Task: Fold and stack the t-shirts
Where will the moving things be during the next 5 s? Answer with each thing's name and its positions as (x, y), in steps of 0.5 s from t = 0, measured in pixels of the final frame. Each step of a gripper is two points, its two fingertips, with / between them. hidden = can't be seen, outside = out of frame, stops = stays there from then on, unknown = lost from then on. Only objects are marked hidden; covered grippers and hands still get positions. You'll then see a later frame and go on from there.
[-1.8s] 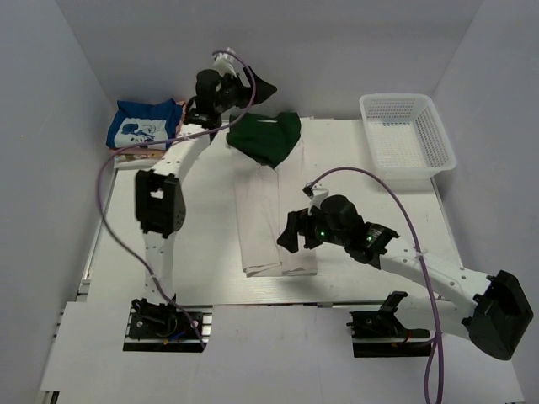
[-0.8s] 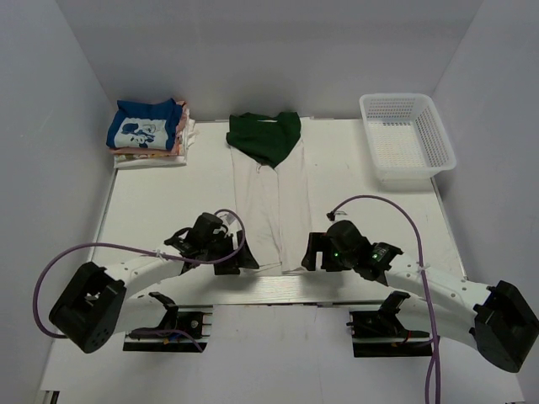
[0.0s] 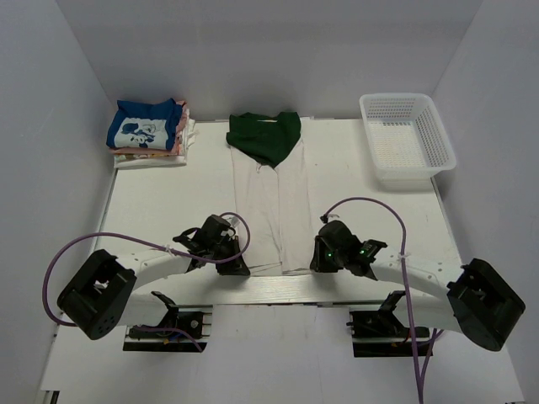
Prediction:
white and green t-shirt: (271, 192) (270, 182) (269, 168) (269, 164) (269, 163) (269, 163) (269, 163) (269, 164) (269, 167) (268, 191) (267, 204)
robot's left gripper: (250, 272)/(250, 272) (254, 240)/(254, 240) (244, 191)/(244, 191) (242, 174)/(242, 174) (229, 164)/(251, 154) (227, 188)/(250, 179) (232, 211)/(250, 204) (240, 213)/(244, 211) (242, 214)/(243, 214) (240, 221)/(240, 221) (231, 211)/(231, 211)
robot's right gripper: (311, 266)/(315, 266) (306, 234)/(306, 234) (300, 188)/(300, 188) (300, 170)/(300, 170) (287, 156)/(304, 158) (292, 180)/(316, 182) (293, 197)/(316, 201) (296, 204)/(314, 208) (302, 206)/(302, 206) (313, 229)/(313, 229) (310, 213)/(310, 213)

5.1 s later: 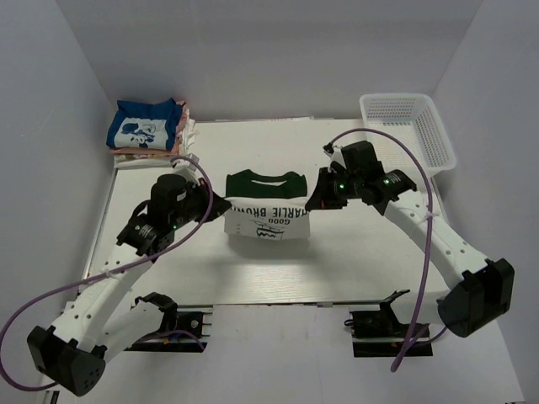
robot's left gripper: (229, 203)/(230, 203) (226, 173)/(227, 173) (228, 161)/(229, 161) (217, 166)/(240, 159) (225, 157)/(249, 152) (242, 170)/(264, 165) (238, 168)/(260, 163) (238, 183)/(259, 177) (241, 215)/(258, 207) (229, 199)/(251, 193) (222, 201)/(246, 196)
robot's right gripper: (307, 206)/(307, 206) (300, 178)/(300, 178) (298, 164)/(298, 164) (289, 168)/(302, 172) (281, 156)/(301, 161) (269, 166)/(286, 171) (275, 151)/(292, 157) (272, 171)/(287, 173) (278, 208)/(291, 213) (285, 194)/(300, 196) (284, 192)/(297, 192)

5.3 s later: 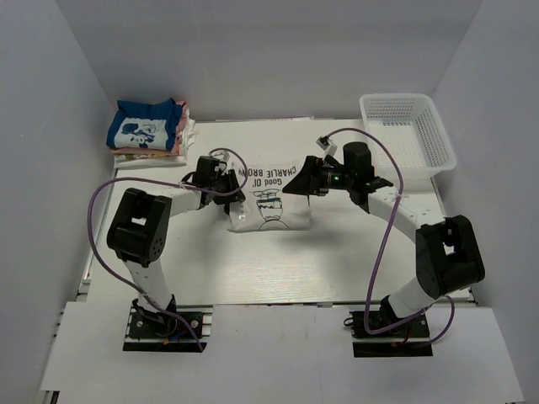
white and green t-shirt: (269, 197) (265, 191) (236, 172) (206, 144) (184, 129) (177, 123) (167, 110) (154, 108) (153, 112) (150, 117) (146, 123)
robot's left gripper: (237, 198)/(246, 197) (240, 187)/(243, 187) (210, 158)/(214, 160) (183, 119)/(187, 120) (158, 105)/(162, 107) (153, 98)/(156, 99) (141, 86)/(145, 87) (122, 84)/(127, 85) (121, 86)/(126, 86) (119, 99)/(123, 99) (106, 107)/(134, 104)
robot's right gripper: (283, 189)/(295, 189) (288, 187)/(300, 188) (292, 189)/(306, 190) (292, 190)/(306, 193) (293, 190)/(308, 193) (295, 188)/(311, 192) (295, 188)/(312, 192) (294, 187)/(310, 191) (290, 177)/(305, 181) (289, 179)/(304, 183) (288, 183)/(304, 188)

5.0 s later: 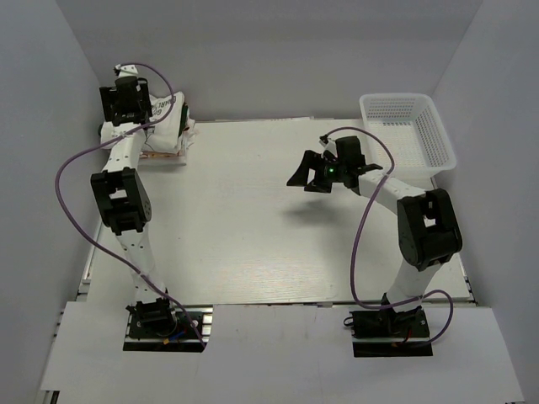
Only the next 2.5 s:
robot's left gripper: (108, 109)/(137, 106) (125, 106)/(151, 104) (117, 111)/(141, 104) (112, 116)/(132, 104) (113, 111)/(131, 97) (127, 120)/(150, 110)
robot's right gripper: (288, 183)/(304, 188) (293, 181)/(310, 185) (288, 173)/(306, 178) (283, 176)/(300, 181) (280, 181)/(297, 185) (279, 190)/(295, 192)

